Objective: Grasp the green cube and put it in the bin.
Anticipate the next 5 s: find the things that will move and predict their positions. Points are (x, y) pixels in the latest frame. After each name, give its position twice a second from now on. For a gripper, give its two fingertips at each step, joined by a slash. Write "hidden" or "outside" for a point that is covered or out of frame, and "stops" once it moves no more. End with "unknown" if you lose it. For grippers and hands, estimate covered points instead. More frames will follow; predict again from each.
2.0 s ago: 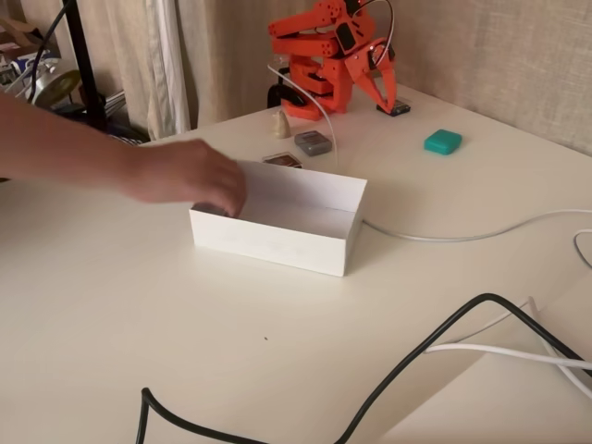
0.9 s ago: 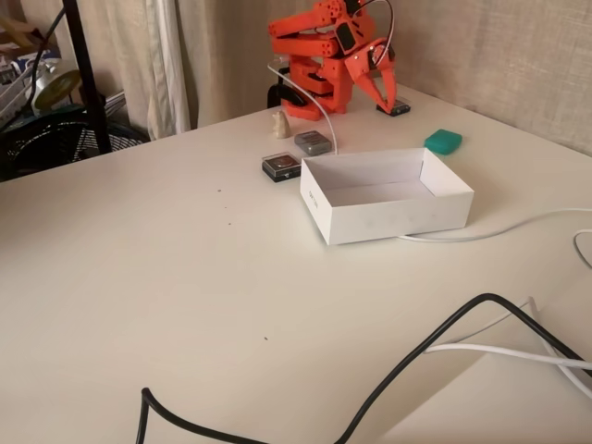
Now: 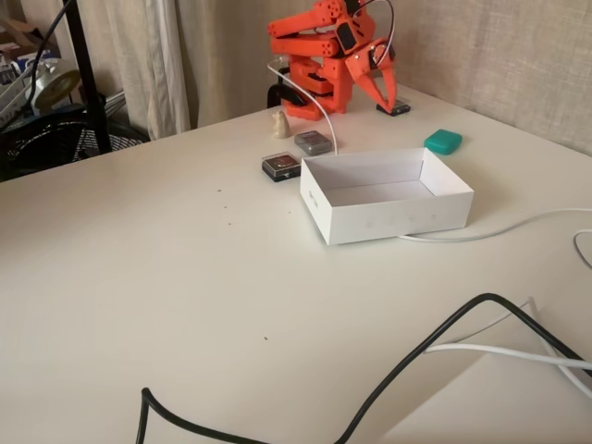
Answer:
orange robot gripper: (388, 112)/(392, 110) (428, 78)/(432, 75) (471, 17)/(475, 13) outside (463, 25)/(467, 23) outside outside outside outside (489, 48)/(535, 8) (469, 68)/(510, 45)

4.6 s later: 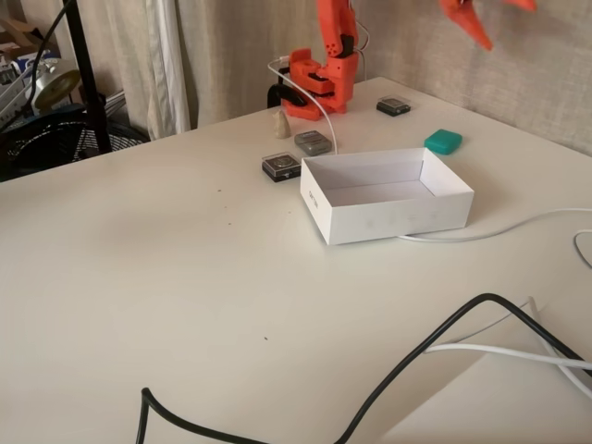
green cube: (443, 142) (443, 142) (443, 142) (443, 142) (443, 142) (444, 142) (445, 143) (445, 144) (449, 145) (475, 133) (467, 112)
orange robot gripper: (489, 48)/(535, 8) (464, 73)/(504, 54) (438, 98)/(474, 99) (419, 123)/(451, 139) (430, 135)/(459, 150) (436, 138)/(464, 152) (438, 138)/(465, 151) (438, 140)/(462, 153) (441, 140)/(466, 153) (468, 130)/(495, 138) (462, 110)/(484, 113)

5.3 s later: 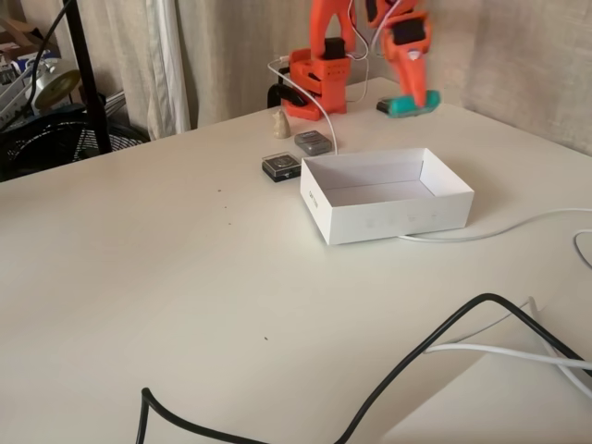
green cube: (413, 104) (387, 149) (360, 194) stops
orange robot gripper: (413, 100)/(421, 105) (454, 87)/(472, 57) (496, 75)/(523, 8) (447, 86)/(476, 35) (409, 104)/(433, 58) (393, 112)/(418, 88) (389, 114)/(392, 111) stops

